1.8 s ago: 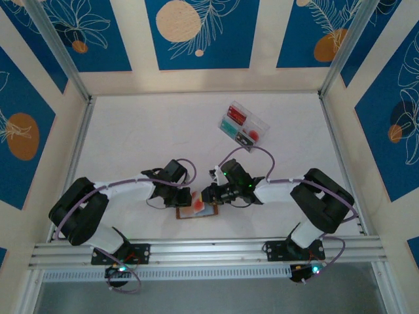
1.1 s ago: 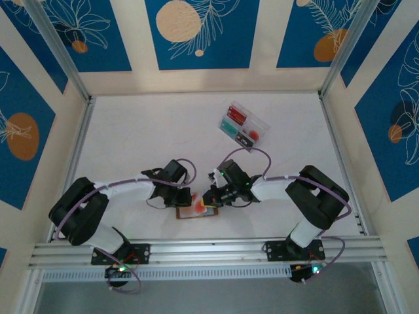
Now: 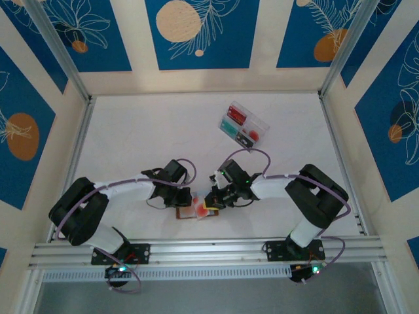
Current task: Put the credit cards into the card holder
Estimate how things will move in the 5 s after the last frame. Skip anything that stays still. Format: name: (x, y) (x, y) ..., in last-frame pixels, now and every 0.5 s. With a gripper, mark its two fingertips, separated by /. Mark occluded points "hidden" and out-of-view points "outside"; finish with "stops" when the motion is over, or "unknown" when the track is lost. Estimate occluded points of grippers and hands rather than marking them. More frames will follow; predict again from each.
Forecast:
white card with red circles: (201, 207) (200, 207) (198, 205) (195, 202) (193, 203) (193, 204) (193, 205) stops
robot's left gripper: (188, 205)/(190, 204) (188, 205)/(189, 205) (187, 205)/(189, 205) (187, 205)/(189, 205) (186, 206)/(188, 206) (181, 202)/(183, 201) (175, 214)/(177, 214) (176, 214)/(178, 214) (177, 214)/(179, 213) stops
robot's right gripper: (205, 207)/(205, 207) (204, 207)/(204, 207) (201, 204)/(201, 204) (199, 200)/(199, 200) (195, 202)/(196, 203) (196, 205)/(196, 205) (197, 206)/(198, 206) (194, 207)/(195, 207) (191, 208)/(194, 208) (193, 207)/(199, 208) (192, 210)/(198, 210)

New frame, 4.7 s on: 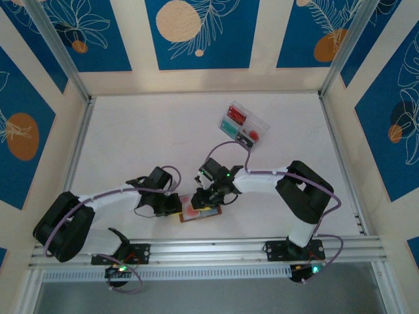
robot's right gripper: (194, 209)/(200, 209) (191, 211)/(197, 210) (201, 203)/(210, 201) (203, 197)/(210, 193) (203, 199)/(207, 197) (204, 199)/(204, 199) (200, 200)/(200, 199) (188, 200)/(195, 199) (180, 193)/(189, 192) (207, 190)/(217, 190) (205, 196)/(215, 196)

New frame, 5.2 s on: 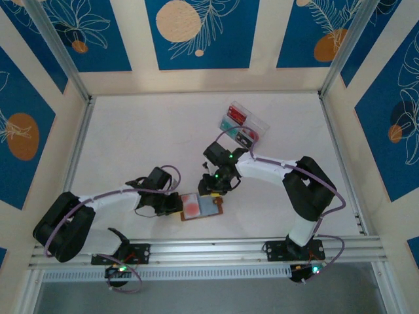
robot's left gripper: (180, 210)/(182, 210) (181, 210)/(182, 209) (172, 204)/(174, 203) (171, 205)/(173, 204) (176, 201)/(178, 200) (189, 201)/(191, 200) stops
robot's right gripper: (202, 195)/(210, 195) (186, 200)/(194, 201) (179, 200)/(189, 201) (178, 199)/(189, 200) (197, 167)/(210, 168) (247, 127)/(263, 125) (258, 117)/(273, 118) (259, 115)/(269, 117) (261, 121)/(267, 122) (261, 123)/(264, 124) (255, 129)/(256, 129)

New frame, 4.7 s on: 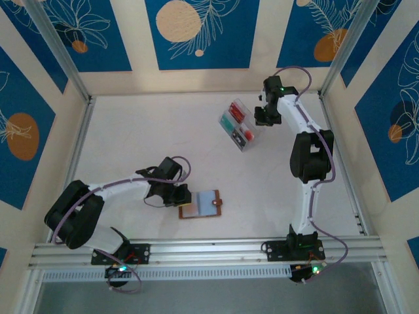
white card with red circles: (247, 133) (246, 139) (245, 146) (244, 152) (244, 152) (244, 152) (242, 153) (242, 153) (243, 150) (233, 151) (215, 178)
clear acrylic card stand: (240, 125) (242, 131) (243, 137) (245, 143) stops
robot's right gripper: (259, 125)/(261, 125) (254, 132)/(254, 132) (258, 147)/(258, 147) (244, 149)/(251, 148) (242, 151)/(249, 151) (239, 151)/(244, 151) (234, 152)/(240, 152) (237, 152)/(239, 151) (242, 149)/(242, 149) (235, 145)/(235, 145) (216, 180)/(216, 180)

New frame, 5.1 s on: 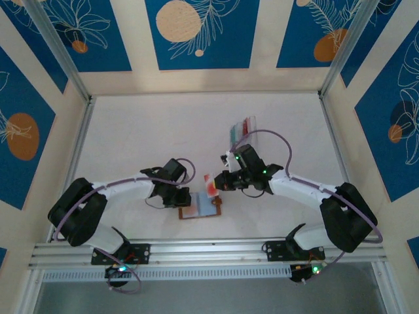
white card with red circles: (211, 185) (199, 195) (200, 201) (202, 203) (204, 205) (203, 208) (200, 208) (197, 205) (194, 205) stops
robot's left gripper: (187, 205)/(189, 205) (186, 205)/(188, 205) (186, 205)/(188, 205) (186, 205)/(188, 205) (185, 206)/(187, 206) (185, 206)/(187, 206) (185, 206)/(187, 206) (185, 206)/(187, 206) (185, 207)/(186, 206) (184, 204)/(186, 204) (176, 207)/(178, 207)
robot's right gripper: (214, 184)/(214, 184) (202, 193)/(202, 193) (203, 200)/(203, 200) (203, 200)/(203, 200) (208, 201)/(208, 201) (205, 207)/(205, 207) (204, 209)/(204, 209) (201, 202)/(201, 202) (197, 203)/(198, 203) (194, 205)/(195, 205) (193, 204)/(199, 205)

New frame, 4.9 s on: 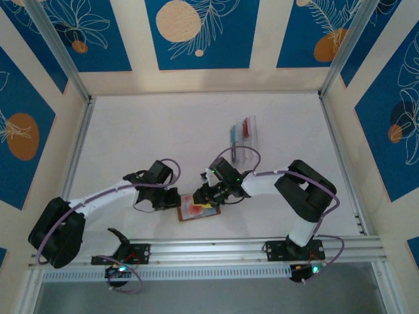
robot's left gripper: (177, 205)/(179, 205) (179, 209)/(180, 208) (179, 209)/(181, 209) (180, 209)/(181, 209) (180, 209)/(181, 209) (183, 209)/(185, 208) (189, 206)/(191, 206) (176, 204)/(179, 203) (159, 195)/(163, 193) (181, 185)/(185, 185) (192, 198)/(196, 198)
robot's right gripper: (193, 204)/(199, 205) (193, 206)/(200, 206) (189, 209)/(197, 207) (200, 205)/(210, 201) (216, 201)/(226, 197) (219, 195)/(219, 195) (190, 199)/(191, 199) (183, 200)/(189, 200) (175, 197)/(187, 195) (210, 184)/(219, 185) (213, 193)/(224, 194)

